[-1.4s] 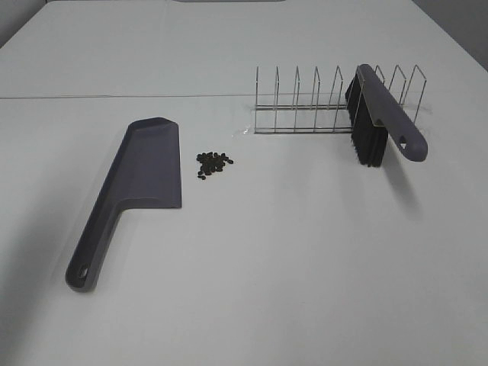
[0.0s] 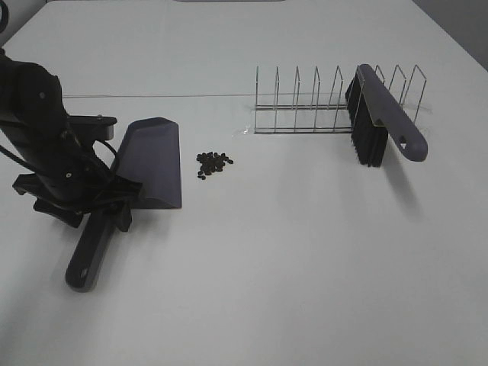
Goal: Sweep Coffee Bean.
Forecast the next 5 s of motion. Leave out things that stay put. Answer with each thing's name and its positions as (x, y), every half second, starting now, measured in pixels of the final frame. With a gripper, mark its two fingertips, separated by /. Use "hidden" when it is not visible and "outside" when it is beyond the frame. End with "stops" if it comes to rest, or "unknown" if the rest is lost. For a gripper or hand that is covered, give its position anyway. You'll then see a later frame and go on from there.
dark grey dustpan: (135, 188) (136, 187) (136, 177) (129, 125) (128, 127) (128, 127) (128, 129) stops
left gripper: (77, 226)/(125, 231) (93, 225)/(119, 228) (90, 211)/(116, 215) (84, 168)/(111, 171) (83, 169)/(110, 172) stops
right gripper: outside outside outside outside outside outside outside (371, 72)/(417, 69) (363, 87)/(408, 85) (365, 113)/(391, 110) (368, 116)/(392, 113)

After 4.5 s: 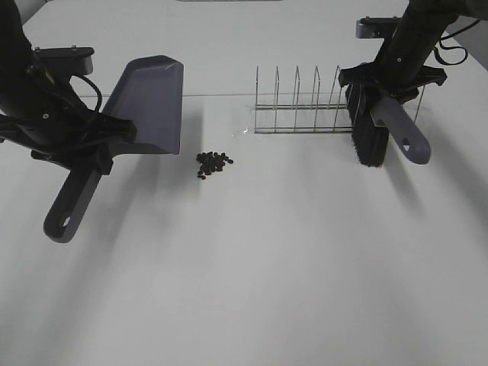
dark grey dustpan: (127, 131) (127, 132) (127, 132) (128, 164) (130, 191) (131, 197) stops
grey brush with black bristles: (381, 119) (388, 116) (412, 62) (403, 100) (384, 140) (332, 170) (274, 176) (237, 168) (284, 106) (330, 44) (368, 29)
pile of coffee beans: (213, 163) (213, 163) (213, 163) (213, 163) (213, 163) (213, 163) hidden hidden hidden hidden (133, 179)
left gripper: (81, 171)/(108, 175) (81, 171)/(108, 175) (81, 171)/(108, 175) (80, 198)/(107, 202) (81, 222)/(107, 226) (85, 230)/(111, 235) stops
right gripper: (365, 114)/(390, 112) (369, 113)/(394, 109) (390, 61)/(419, 56) (375, 99)/(407, 94) (351, 137)/(383, 132) (300, 164)/(327, 158) (244, 172)/(269, 166) (199, 179)/(223, 172) outside outside outside

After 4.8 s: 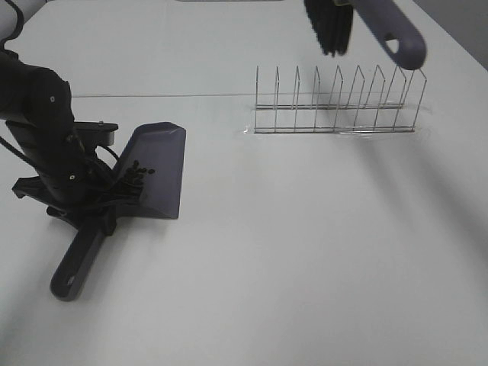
dark grey dustpan: (131, 197) (131, 197) (131, 197) (131, 197) (131, 197) (131, 197) (131, 197) (131, 196) (144, 179) (170, 197) (174, 208)
grey brush with black bristles: (358, 6) (382, 64) (406, 122) (410, 137) (401, 127) (395, 121) (391, 120) (387, 123) stops
pile of coffee beans: (133, 179) (133, 179) (133, 179) (133, 179) (133, 179) (133, 179) (133, 179) (133, 178) (144, 162) (170, 179) (175, 191)
left gripper: (85, 230)/(111, 235) (85, 230)/(111, 235) (85, 230)/(111, 235) (85, 230)/(111, 235) (85, 230)/(111, 235) (85, 230)/(111, 235) (85, 230)/(111, 235) (85, 229)/(110, 233) (98, 215)/(124, 219) (124, 230)/(150, 235) (124, 235)/(160, 239)
right gripper: outside outside (393, 148)/(422, 142) (389, 138)/(417, 133) (381, 126)/(408, 121) (375, 120)/(400, 116) (368, 116)/(400, 113) (364, 104)/(414, 101) (361, 82)/(416, 80) (363, 83)/(417, 81) (366, 87)/(420, 85)

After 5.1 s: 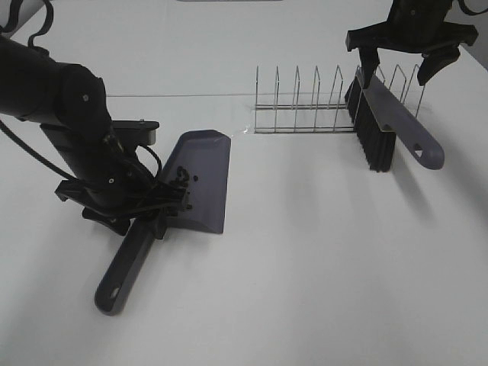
left gripper: (124, 235)/(161, 239) (100, 186)/(140, 193) outside outside outside outside outside outside outside outside outside
right gripper: (366, 88)/(421, 85) (375, 60)/(436, 57) outside outside outside outside outside outside outside outside outside

